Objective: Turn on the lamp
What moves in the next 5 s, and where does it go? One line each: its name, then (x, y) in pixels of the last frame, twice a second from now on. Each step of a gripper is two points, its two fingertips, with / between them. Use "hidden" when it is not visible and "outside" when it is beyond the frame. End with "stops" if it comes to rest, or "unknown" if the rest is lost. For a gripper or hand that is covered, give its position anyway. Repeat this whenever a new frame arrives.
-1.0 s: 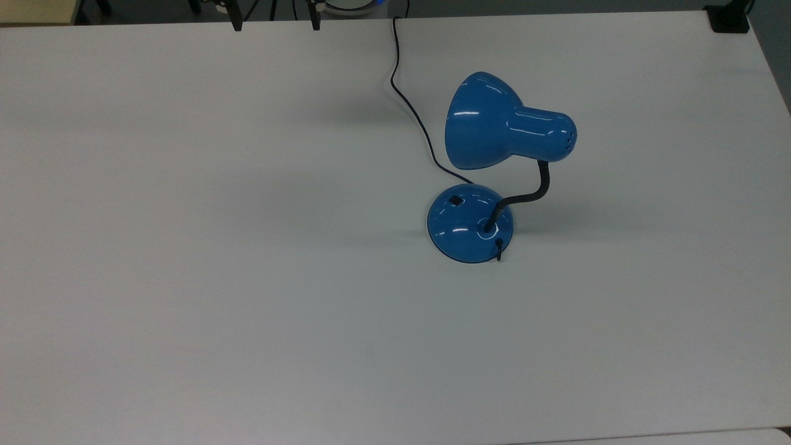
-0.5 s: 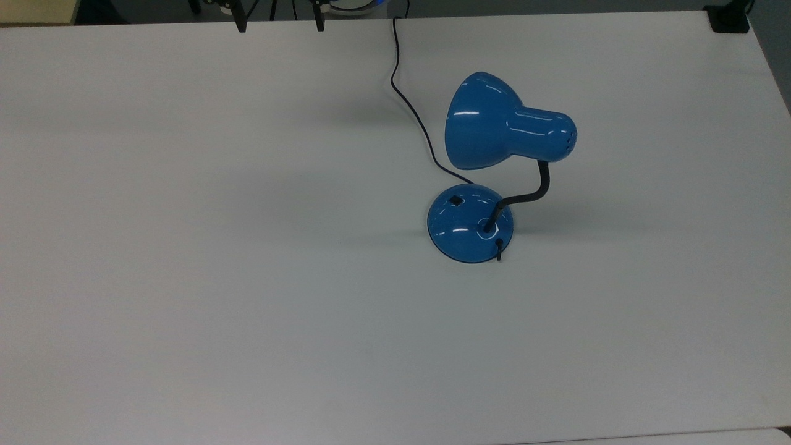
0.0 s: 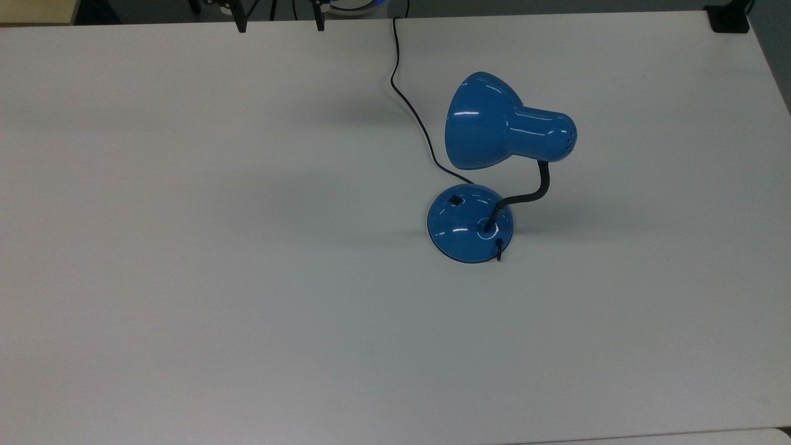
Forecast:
robot gripper: (242, 31)/(321, 30) (247, 35)/(318, 14) (299, 71)/(329, 59) (371, 121)/(379, 118) (414, 165)/(419, 165) (438, 189)/(442, 188) (450, 199)/(455, 198) (454, 203)/(459, 201) (456, 203)/(461, 202) (458, 207)/(464, 206) (448, 188)/(453, 187)

